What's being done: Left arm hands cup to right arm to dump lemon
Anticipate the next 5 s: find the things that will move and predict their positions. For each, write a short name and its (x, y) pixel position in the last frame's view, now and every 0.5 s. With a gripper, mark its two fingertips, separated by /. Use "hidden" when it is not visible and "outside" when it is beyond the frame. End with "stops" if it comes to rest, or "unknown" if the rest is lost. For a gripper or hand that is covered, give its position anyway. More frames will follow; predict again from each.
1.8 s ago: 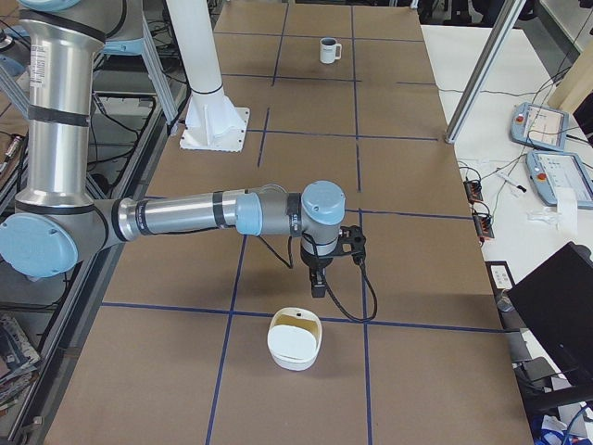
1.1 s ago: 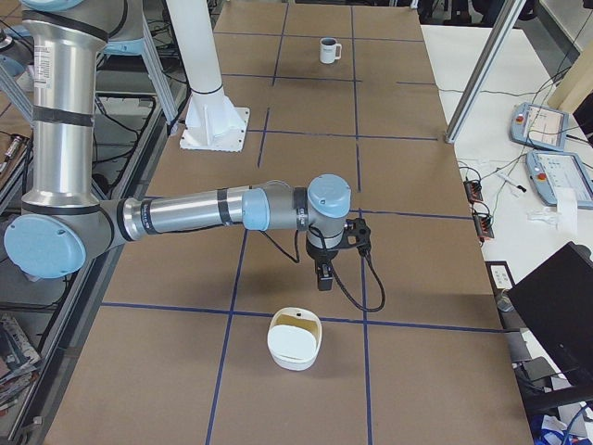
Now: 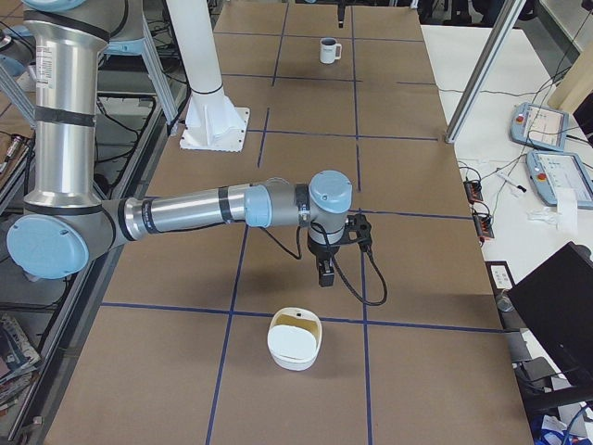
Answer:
white mug: (330, 51) (330, 51) (330, 51) (331, 51) (333, 50) (334, 49) (338, 64) (342, 79) (343, 92) (341, 99) (335, 102)
robot's left gripper: (341, 23)/(340, 30) (332, 33)/(332, 41) (328, 37)/(328, 45) (328, 43)/(327, 44) (326, 40)/(326, 40) (330, 40)/(330, 40) (338, 46)/(338, 47) (338, 68)/(338, 68) (337, 83)/(338, 83) (333, 89)/(334, 90) (329, 91)/(329, 92)
robot's right gripper: (318, 252)/(323, 282) (318, 250)/(324, 280) (318, 251)/(324, 281) (318, 251)/(323, 281) (319, 249)/(326, 278) (337, 225)/(349, 252) (347, 190)/(366, 209) (348, 157)/(368, 172) (341, 135)/(361, 145) (328, 106)/(345, 116) (313, 100)/(329, 110)

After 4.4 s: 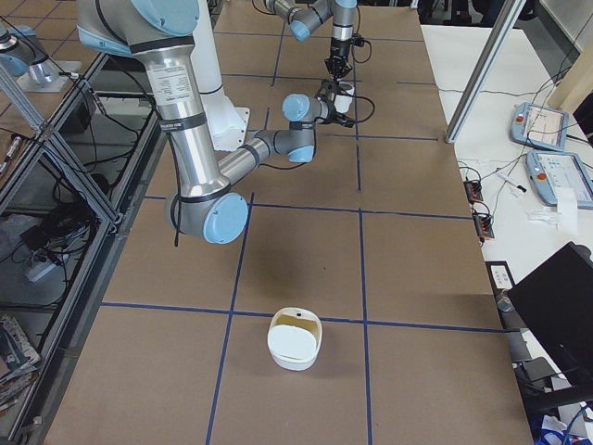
white mug: (343, 98) (337, 102) (331, 102) (325, 101) (320, 101) (318, 101) (318, 102) (330, 107) (346, 119) (352, 150) (325, 196)
robot's left gripper: (335, 88)/(336, 88) (330, 92)/(330, 92) (326, 91)/(326, 91) (317, 93)/(318, 93) (312, 91)/(312, 91) (307, 87)/(314, 89) (311, 71)/(325, 76) (318, 70)/(324, 79) (324, 56)/(321, 67) stops
robot's right gripper: (333, 111)/(351, 121) (315, 100)/(331, 110) (312, 101)/(328, 111) (312, 102)/(327, 111) (312, 102)/(327, 112) (310, 104)/(325, 113) (310, 105)/(324, 114) (318, 107)/(332, 117) (342, 120)/(352, 136) (348, 147)/(359, 166) (319, 190)/(331, 212)

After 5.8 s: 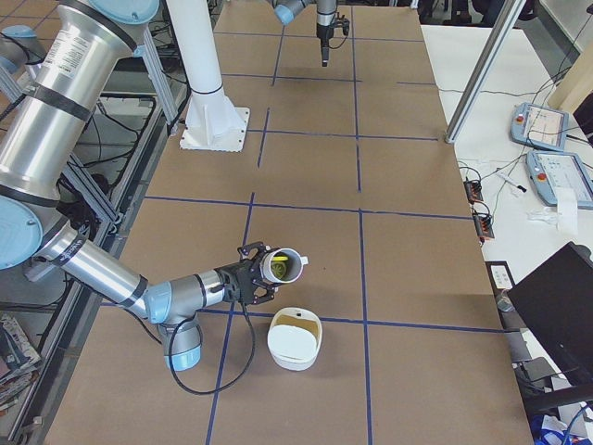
white mug: (284, 265) (293, 267) (301, 268) (305, 270) (305, 271) (305, 271) (305, 271) (304, 267) (301, 261) (320, 241) (342, 218)
lemon slice: (279, 268) hidden hidden hidden (304, 301) hidden hidden hidden hidden hidden hidden
robot's right gripper: (280, 250)/(286, 279) (295, 249)/(293, 273) (309, 252)/(303, 265) (312, 258)/(304, 259) (313, 263)/(304, 255) (314, 265)/(305, 254) (314, 264)/(305, 254) (311, 255)/(306, 260) (302, 240)/(301, 261) (304, 221)/(309, 251) (325, 207)/(335, 236)

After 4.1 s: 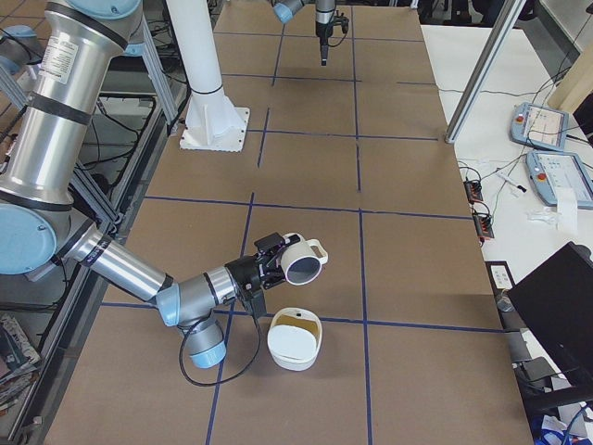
white mug: (301, 261) (323, 237) (345, 214) (367, 187) (376, 159) (364, 137) (348, 122) (333, 107) (328, 101) stops
robot's left gripper: (323, 57)/(323, 67) (322, 56)/(323, 67) (322, 57)/(322, 67) (318, 66)/(318, 76) (319, 71)/(321, 80) (322, 65)/(329, 74) (324, 64)/(334, 70) (323, 64)/(335, 69) (317, 73)/(328, 78) (316, 80)/(327, 86) (318, 85)/(328, 91)
robot's right gripper: (300, 238)/(301, 261) (307, 217)/(311, 247) (329, 206)/(340, 235) (361, 184)/(377, 207) (369, 156)/(382, 174) (356, 138)/(368, 149) (333, 115)/(342, 123) (324, 110)/(333, 118) (323, 104)/(332, 113) stops

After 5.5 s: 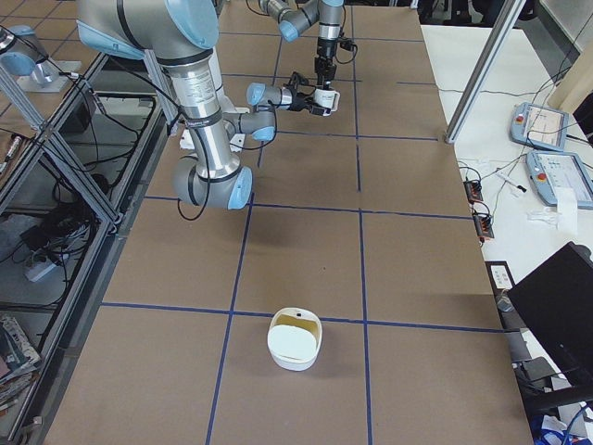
white mug: (326, 100) (326, 100) (326, 100) (326, 100) (326, 99) (328, 100) (330, 102) (338, 101) (350, 89) (352, 71) (346, 56)
robot's left gripper: (319, 88)/(326, 92) (321, 90)/(324, 92) (320, 90)/(323, 92) (321, 92)/(321, 92) (321, 92)/(321, 92) (321, 92)/(321, 92) (322, 92)/(322, 93) (332, 92)/(332, 92) (347, 81)/(348, 81) (351, 62)/(351, 62) (342, 44)/(342, 44)
robot's right gripper: (321, 103)/(330, 111) (321, 103)/(330, 111) (321, 103)/(330, 111) (321, 104)/(331, 113) (320, 105)/(330, 114) (320, 106)/(330, 114) (319, 106)/(329, 114) (319, 106)/(329, 115) (320, 104)/(330, 113) (325, 95)/(335, 105) (339, 105)/(349, 116)

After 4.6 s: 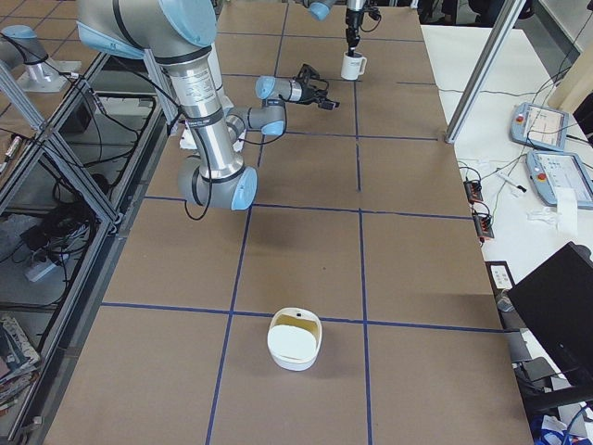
white mug: (353, 67) (343, 52) (333, 38) (328, 41) (325, 50) stops
robot's left gripper: (349, 57)/(350, 57) (339, 40)/(339, 40) (330, 28)/(330, 28) (329, 30)/(329, 30) (323, 42)/(323, 42) (323, 41)/(323, 45) (326, 25)/(323, 33) outside/(323, 4) outside stops
robot's right gripper: (328, 95)/(339, 106) (342, 110)/(353, 122) (356, 127)/(365, 143) (369, 145)/(380, 165) (366, 165)/(377, 188) (362, 171)/(373, 194) (354, 194)/(365, 219) (339, 231)/(349, 259) (317, 262)/(320, 293) (300, 274)/(301, 306) (300, 274)/(300, 306)

